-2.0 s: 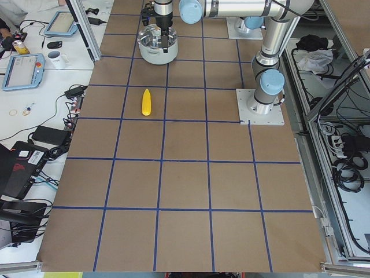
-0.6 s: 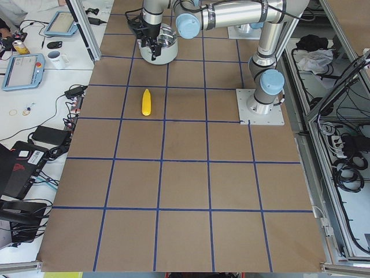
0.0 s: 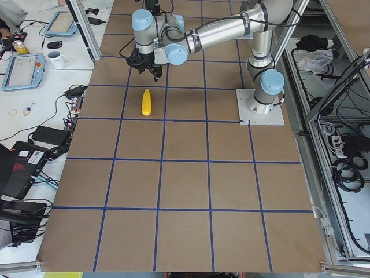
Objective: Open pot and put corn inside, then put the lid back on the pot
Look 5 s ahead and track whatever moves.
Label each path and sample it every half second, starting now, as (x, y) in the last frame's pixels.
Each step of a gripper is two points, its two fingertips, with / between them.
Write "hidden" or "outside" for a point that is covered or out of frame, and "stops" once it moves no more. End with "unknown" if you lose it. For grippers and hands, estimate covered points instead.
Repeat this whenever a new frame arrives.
yellow corn cob: (146, 103) (146, 103) (146, 103) (146, 103) (146, 103) (146, 100) (144, 94) (142, 87) (143, 65) (150, 46) (159, 32)
glass pot lid: (157, 35) (157, 35) (158, 34) (159, 28) (161, 23) (162, 20) hidden hidden hidden hidden hidden
robot's left gripper: (156, 82)/(141, 75) (157, 92)/(142, 88) (152, 96)/(137, 94) (150, 99)/(135, 98) (152, 101)/(137, 101) (153, 103)/(138, 103) (150, 103)/(142, 102) (146, 94)/(141, 93) (146, 62)/(141, 61) (154, 37)/(149, 35) (162, 30)/(157, 29)
robot's right gripper: (147, 30)/(154, 24) (149, 33)/(156, 27) (152, 35)/(158, 30) (155, 34)/(159, 31) (157, 29)/(160, 26) (159, 8)/(162, 4) outside outside stops

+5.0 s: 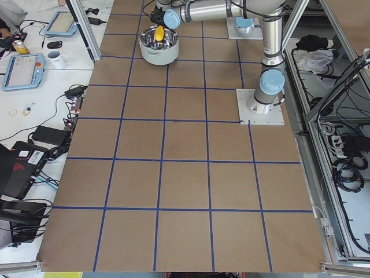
yellow corn cob: (160, 31) (159, 37) (158, 42) stops
robot's left gripper: (162, 30)/(157, 29) (162, 37)/(158, 35) (162, 41)/(156, 38) (164, 36)/(151, 30) (160, 34)/(150, 24) (148, 47)/(142, 34) (150, 54)/(147, 41) (160, 53)/(159, 43) (161, 55)/(160, 46) (163, 53)/(163, 42) (166, 52)/(165, 41)
robot's right gripper: outside outside outside outside outside outside (155, 16)/(157, 12) (156, 27)/(159, 23) (155, 30)/(158, 26) stops

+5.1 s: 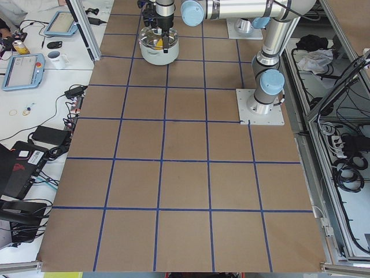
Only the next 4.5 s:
robot's right gripper: (156, 33)/(158, 29) (156, 33)/(159, 29) (157, 34)/(159, 30) (155, 34)/(158, 29) (152, 26)/(156, 21) outside outside outside stops

